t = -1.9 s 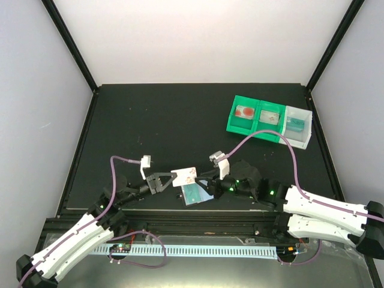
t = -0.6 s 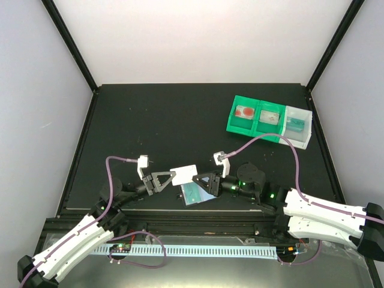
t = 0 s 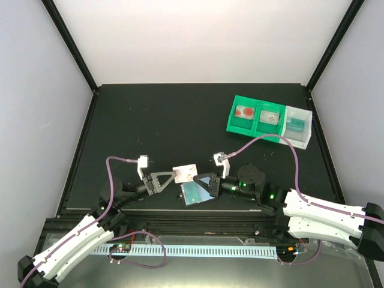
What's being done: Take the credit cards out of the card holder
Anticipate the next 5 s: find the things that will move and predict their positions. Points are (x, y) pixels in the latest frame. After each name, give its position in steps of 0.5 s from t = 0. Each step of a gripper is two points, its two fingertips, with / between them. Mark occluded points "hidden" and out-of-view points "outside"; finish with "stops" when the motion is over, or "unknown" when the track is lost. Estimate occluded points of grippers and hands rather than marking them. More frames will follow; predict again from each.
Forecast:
white patterned card: (185, 173) (204, 148) (233, 126) (267, 115) (272, 114) (271, 114) (271, 114) (270, 114) stops
left gripper: (175, 172)/(176, 175) (178, 175)/(178, 177) (176, 181)/(177, 184) (177, 185)/(177, 189) (180, 188)/(180, 191) (180, 188)/(180, 192) stops
right gripper: (194, 176)/(194, 179) (210, 153)/(210, 155) (237, 130)/(237, 132) (268, 119)/(267, 121) (272, 116)/(271, 119) (273, 115)/(272, 118) (273, 114)/(272, 117) (274, 112)/(273, 115) (274, 110)/(273, 114) (270, 105)/(267, 113) (271, 106)/(267, 115)

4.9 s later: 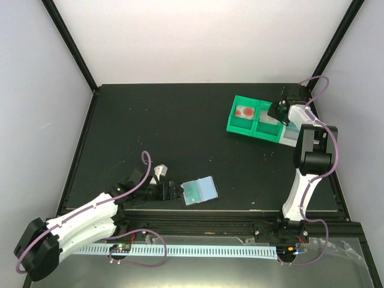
left gripper: (183, 188)/(183, 191) (183, 188)/(183, 191) (183, 188)/(183, 191) (184, 189)/(184, 192) (185, 191)/(185, 193) (181, 191)/(181, 194) (181, 191)/(181, 194) (181, 189)/(181, 192) (181, 184)/(181, 188) (189, 181)/(189, 183) (194, 181)/(194, 183)
right gripper: (271, 106)/(268, 115) (268, 107)/(265, 116) (257, 118)/(254, 127) (237, 144)/(237, 151) (218, 169)/(219, 173) (204, 183)/(204, 186) (194, 189)/(195, 191) stops

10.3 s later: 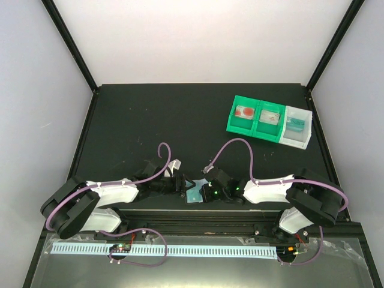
teal VIP card: (194, 191) (194, 191) (194, 191) (195, 191) (200, 191) (205, 190) (204, 190) (203, 190) (200, 191) (199, 191) (194, 184)
left gripper: (195, 184)/(195, 186) (197, 182)/(197, 185) (200, 181)/(200, 184) (205, 184)/(205, 186) (209, 185)/(209, 187) (209, 185)/(209, 187) (203, 184)/(203, 187) (200, 186)/(200, 189) (198, 188)/(198, 190) (195, 187)/(195, 190) (190, 182)/(190, 185)
right gripper: (199, 190)/(200, 193) (200, 190)/(200, 193) (202, 191)/(202, 193) (210, 189)/(211, 192) (217, 188)/(218, 191) (218, 188)/(219, 191) (214, 188)/(215, 191) (212, 187)/(213, 190) (210, 188)/(211, 191) stops

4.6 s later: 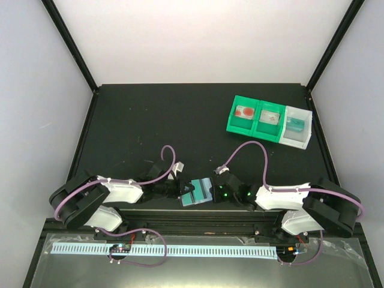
teal VIP card: (199, 190) (193, 182) (187, 175) (188, 177) (190, 179) (191, 180) (192, 178) (193, 177) (194, 179) (197, 176) (201, 161)
left gripper: (194, 187)/(194, 190) (188, 181)/(188, 184) (181, 175)/(181, 178) (184, 177)/(184, 180) (186, 179)/(186, 182) (188, 181)/(189, 184) (188, 181)/(190, 183) (188, 179)/(190, 181) (188, 179)/(189, 181) (186, 178)/(189, 181) (182, 174)/(188, 180)
right gripper: (209, 188)/(210, 191) (207, 186)/(208, 189) (205, 184)/(206, 187) (199, 175)/(201, 178) (194, 168)/(196, 172) (194, 171)/(195, 174) (195, 172)/(196, 176) (199, 174)/(200, 177) (203, 177)/(203, 180) (205, 175)/(205, 178) (209, 166)/(209, 169)

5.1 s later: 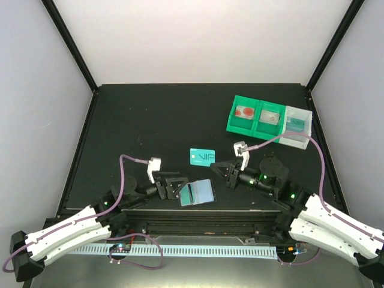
teal VIP card: (202, 157) (228, 137) (272, 116) (287, 119) (296, 122) stops
right gripper: (211, 164)/(211, 166) (234, 142)/(234, 144) (275, 121)/(274, 123) (288, 122)/(287, 125) (296, 122)/(295, 125) (295, 120)/(294, 123) (294, 117)/(294, 120) (295, 116)/(294, 119) (299, 108)/(296, 116) (296, 112)/(294, 120) (295, 118)/(292, 124)

